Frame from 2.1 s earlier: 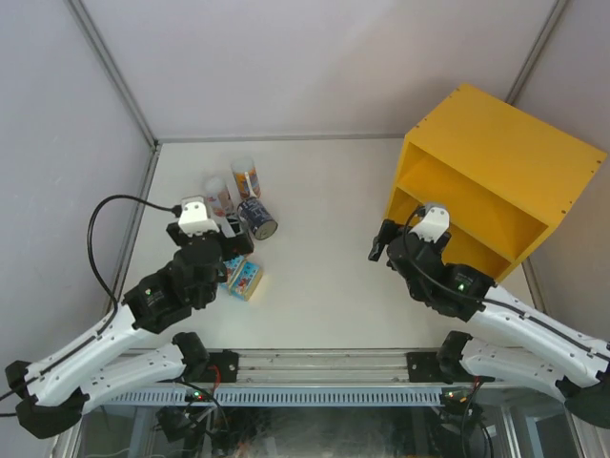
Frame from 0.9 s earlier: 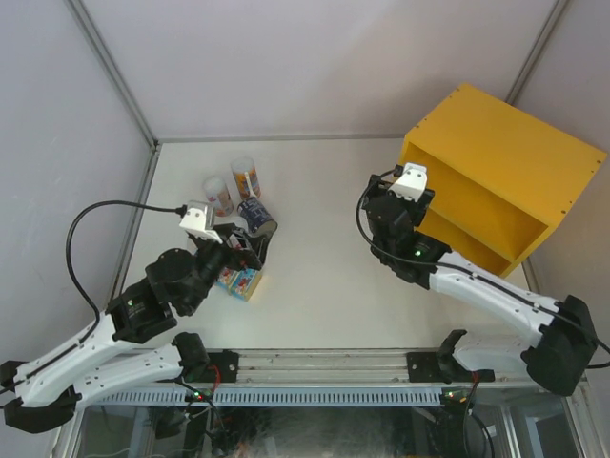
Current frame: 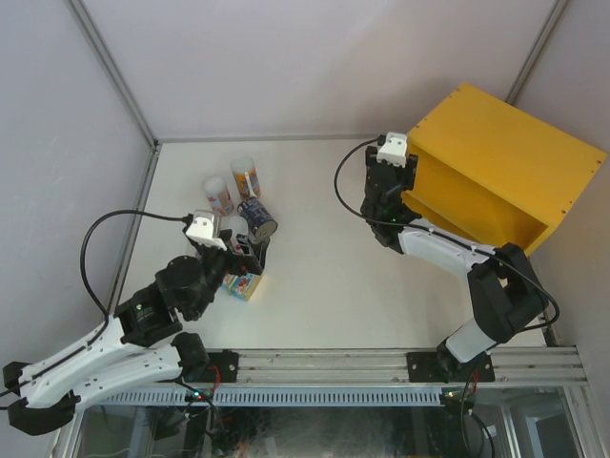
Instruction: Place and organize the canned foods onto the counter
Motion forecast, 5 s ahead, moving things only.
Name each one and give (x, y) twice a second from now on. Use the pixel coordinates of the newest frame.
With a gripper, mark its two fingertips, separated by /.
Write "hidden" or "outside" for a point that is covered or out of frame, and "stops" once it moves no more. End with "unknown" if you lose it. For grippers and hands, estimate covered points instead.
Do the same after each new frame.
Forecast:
yellow shelf cabinet: (493, 179) (494, 177) (471, 170) (428, 166) (386, 166) (360, 175) stops
robot's left gripper: (234, 230)/(268, 237) (232, 229)/(266, 233) (221, 230)/(256, 231) (207, 235)/(242, 233) (193, 242)/(227, 233) (187, 242)/(220, 230) (192, 224)/(224, 211) (200, 186)/(232, 173) (211, 180)/(242, 173) (224, 172)/(254, 167) (228, 168)/(257, 163)
robot's right gripper: (388, 156)/(412, 161) (400, 155)/(409, 156) (379, 155)/(388, 154) (340, 163)/(348, 162) (302, 183)/(310, 179) (280, 201)/(288, 197) (263, 214)/(290, 197) (277, 221)/(308, 203) (289, 249)/(320, 228) (312, 245)/(344, 225) (322, 235)/(354, 216)

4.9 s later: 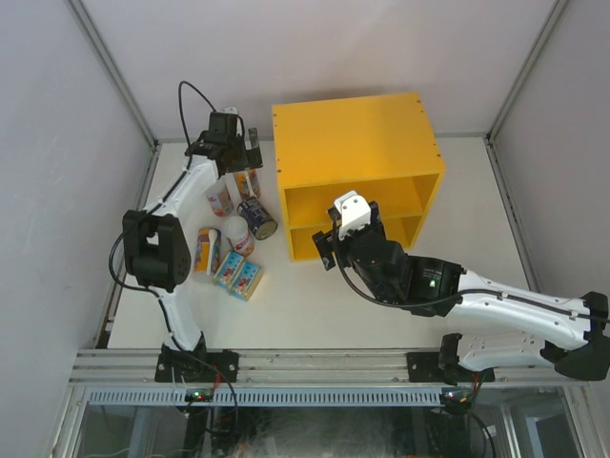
tall orange can with spoon: (246, 177) (246, 177) (246, 177) (246, 177) (246, 177) (246, 176) (240, 171) (227, 150) (228, 132) (243, 122) (268, 119)
robot's left gripper: (228, 168)/(257, 163) (230, 168)/(258, 164) (231, 171)/(257, 167) (234, 170)/(255, 167) (233, 170)/(254, 167) (234, 166)/(255, 163) (226, 161)/(249, 157) (209, 139)/(235, 135) (200, 112)/(229, 107) (205, 89)/(237, 86) (250, 90)/(281, 94)
robot's right gripper: (321, 236)/(353, 217) (327, 227)/(358, 211) (328, 226)/(359, 210) (329, 225)/(360, 209) (329, 225)/(360, 209) (330, 226)/(361, 210) (334, 225)/(366, 209) (337, 221)/(369, 206) (339, 218)/(371, 204) (342, 216)/(375, 202) (349, 208)/(383, 194)

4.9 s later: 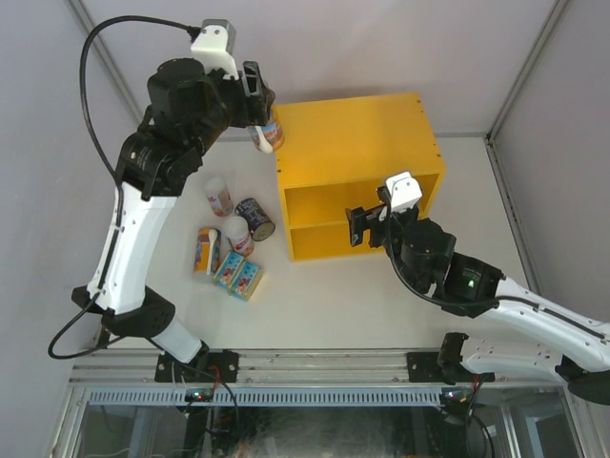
tall orange can with spoon: (262, 119) (292, 118) (297, 116) (298, 114) (299, 113) (299, 113) (299, 113) (299, 110) (300, 104) (301, 99) (299, 96)
robot's left gripper: (241, 90)/(272, 93) (277, 90)/(307, 96) (286, 86)/(315, 92) (281, 65)/(320, 72) (262, 67)/(304, 70) (215, 118)/(254, 113) (207, 161)/(243, 155) (211, 169)/(246, 164) stops
robot's right gripper: (347, 210)/(381, 197) (356, 195)/(391, 183) (360, 185)/(395, 175) (355, 183)/(389, 172) (346, 182)/(380, 170) (324, 167)/(356, 156) (300, 149)/(328, 139) (296, 135)/(324, 126) (294, 128)/(321, 118) (294, 122)/(319, 112) (290, 119)/(314, 108)

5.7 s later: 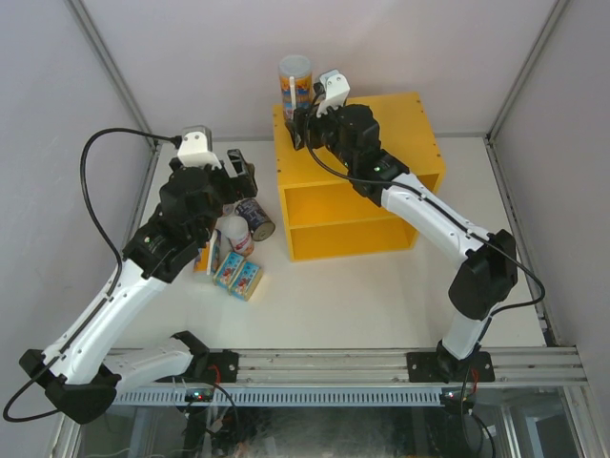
robot's left gripper: (215, 170)/(251, 165) (208, 178)/(244, 171) (198, 200)/(230, 187) (194, 243)/(220, 224) (194, 265)/(219, 244) (194, 274)/(219, 255) (185, 275)/(210, 256) (185, 270)/(212, 255) (186, 269)/(214, 256) (190, 269)/(217, 256) (192, 270)/(219, 257)
robot's right gripper: (289, 122)/(315, 111) (293, 127)/(321, 116) (295, 142)/(326, 129) (303, 168)/(334, 155) (314, 197)/(343, 184) (326, 205)/(354, 193) (328, 206)/(356, 194) (327, 204)/(354, 194) (329, 206)/(355, 196) stops

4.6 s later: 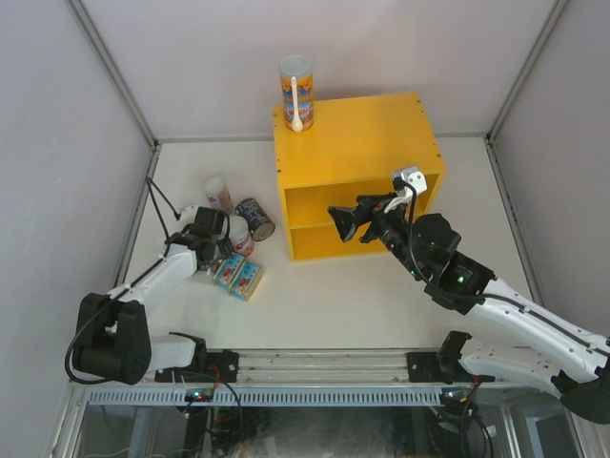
tall orange can with spoon: (207, 254) (208, 255) (209, 256) (210, 255) (212, 255) (213, 254) (215, 254) (217, 254) stops
robot's left gripper: (191, 268)/(218, 256) (194, 272)/(221, 259) (200, 272)/(222, 261) (203, 271)/(224, 260) (204, 267)/(224, 253) (202, 263)/(220, 249) (203, 263)/(219, 247) (206, 262)/(221, 245) (207, 266)/(221, 247) stops
robot's right gripper: (330, 207)/(357, 198) (330, 209)/(357, 199) (331, 210)/(357, 200) (328, 206)/(355, 196) (325, 208)/(352, 197) (324, 210)/(352, 199) (324, 209)/(351, 198) (324, 210)/(351, 199) (321, 206)/(349, 194) (317, 207)/(345, 195) (316, 208)/(343, 195)

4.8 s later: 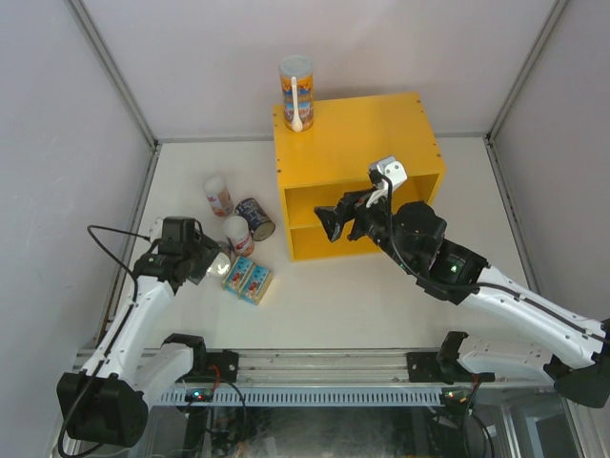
light blue rectangular tin: (238, 276) (238, 276) (238, 276) (248, 280) (266, 287) stops
light blue rectangular tin: (256, 284) (256, 284) (256, 284) (265, 291) (281, 302) stops
robot's left gripper: (207, 268)/(219, 249) (205, 265)/(217, 246) (203, 260)/(214, 240) (206, 230)/(206, 230) (207, 235)/(207, 234) (207, 257)/(218, 231) (214, 266)/(224, 239) (217, 273)/(228, 244) (217, 273)/(226, 244) (220, 273)/(229, 246) (223, 271)/(229, 252)
robot's right gripper: (316, 208)/(344, 195) (316, 208)/(343, 195) (316, 208)/(343, 195) (314, 209)/(342, 196) (307, 214)/(335, 200) (303, 218)/(331, 203) (312, 213)/(339, 199) (313, 211)/(338, 198) (312, 209)/(337, 197) (310, 212)/(335, 200) (308, 215)/(333, 202)

